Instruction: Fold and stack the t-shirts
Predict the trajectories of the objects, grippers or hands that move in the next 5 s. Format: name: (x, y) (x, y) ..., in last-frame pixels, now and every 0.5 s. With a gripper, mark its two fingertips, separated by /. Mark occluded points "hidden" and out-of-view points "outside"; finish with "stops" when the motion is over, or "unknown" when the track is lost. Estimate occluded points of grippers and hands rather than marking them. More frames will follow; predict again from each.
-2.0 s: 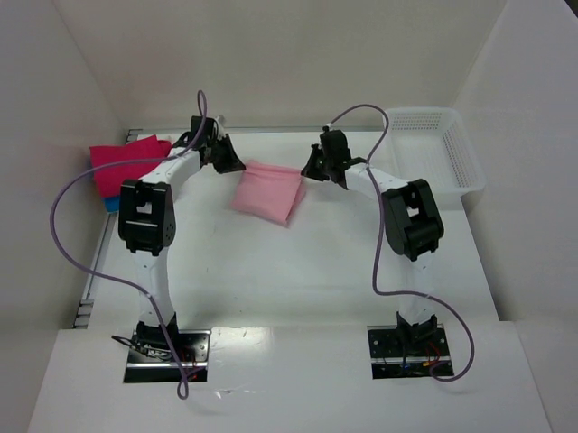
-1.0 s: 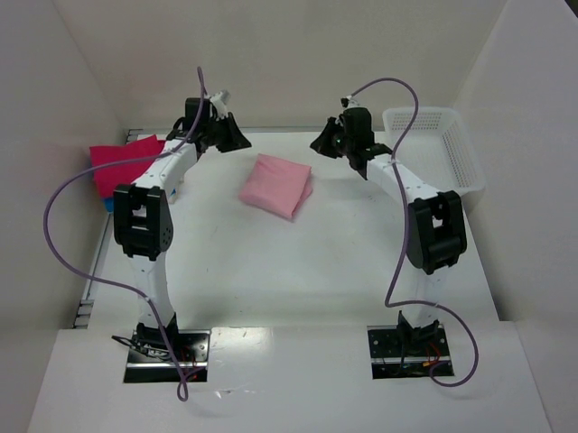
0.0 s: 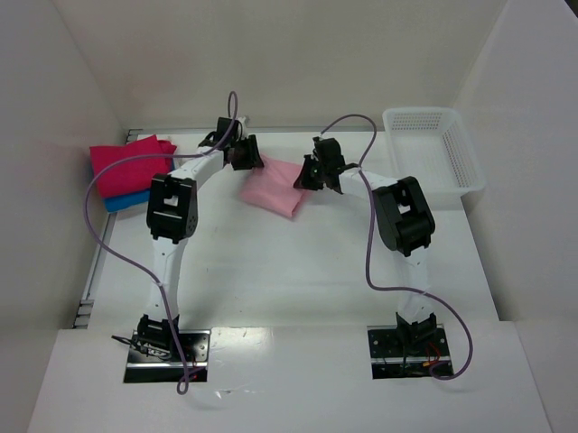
robot's left gripper: (252, 167)/(263, 165) (236, 151)/(257, 149) (251, 197)/(255, 197) (250, 202)/(252, 201) (265, 213)/(267, 213) (260, 217)/(263, 217) (241, 188)/(262, 183) (243, 199)/(261, 191) (245, 193)/(262, 182) (253, 190)/(269, 178) (260, 188)/(268, 181)
robot's right gripper: (295, 185)/(295, 185) (307, 176)/(307, 176) (309, 183)/(309, 183) (303, 186)/(303, 186) (300, 185)/(300, 185) (305, 183)/(305, 183) (309, 168)/(309, 168) (307, 190)/(307, 190) (305, 194)/(305, 194) (302, 191)/(302, 191) (300, 191)/(300, 191)

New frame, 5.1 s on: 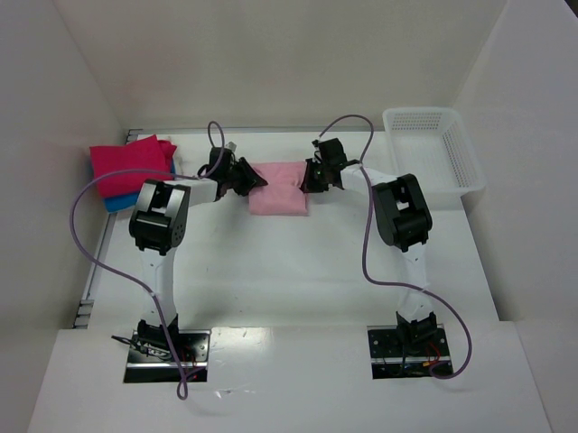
pink t-shirt: (278, 189) (263, 181) (236, 170) (188, 169) (155, 143) (144, 155) (136, 164) (134, 169) stops
robot's left gripper: (262, 188)/(267, 184) (257, 178)/(257, 178) (222, 158)/(222, 158) (177, 154)/(177, 154) (144, 132)/(144, 132) (118, 153)/(118, 153) (105, 166)/(116, 156) (94, 149)/(117, 131) (133, 161)/(156, 148) stops
robot's right gripper: (299, 191)/(299, 191) (298, 192)/(306, 193) (305, 185)/(326, 187) (311, 206)/(332, 209) (310, 208)/(334, 213) (314, 205)/(338, 209) (324, 197)/(349, 203) (330, 194)/(356, 202) (336, 187)/(362, 195) stops

